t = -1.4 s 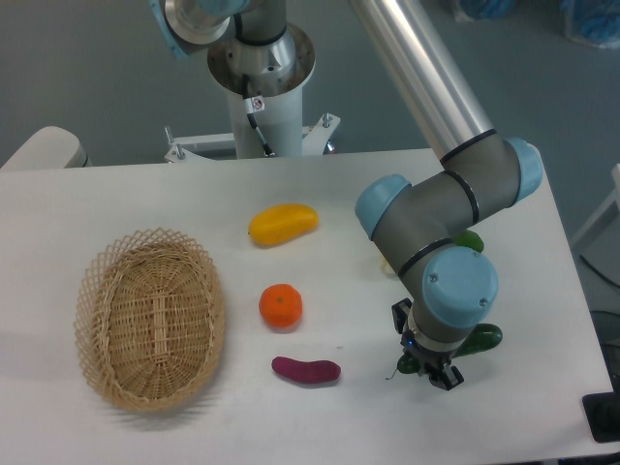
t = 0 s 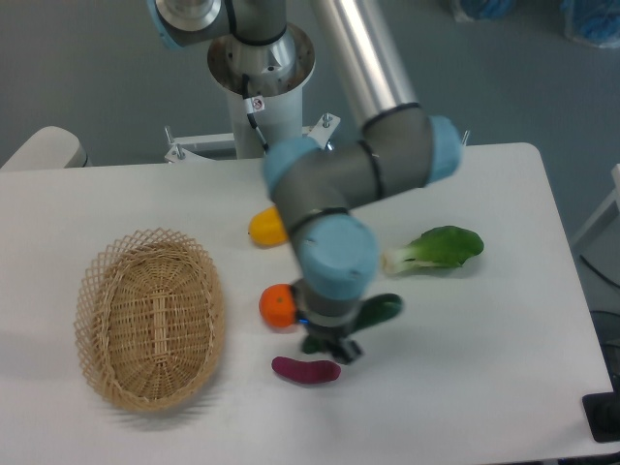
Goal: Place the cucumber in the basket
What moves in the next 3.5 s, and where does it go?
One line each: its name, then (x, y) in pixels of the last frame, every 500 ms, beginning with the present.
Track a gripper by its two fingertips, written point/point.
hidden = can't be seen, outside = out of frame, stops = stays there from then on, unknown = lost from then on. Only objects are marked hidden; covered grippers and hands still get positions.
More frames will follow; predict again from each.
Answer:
dark green cucumber: (353, 323) (280, 301) (207, 280) (164, 277) (158, 297) (154, 313) stops
gripper: (326, 344)/(321, 337) (216, 314)/(210, 307) (157, 293)/(149, 287) (134, 309)/(125, 303) (136, 332)/(108, 312) (160, 342)/(115, 311) (279, 348)/(237, 309) (386, 367)/(350, 321)

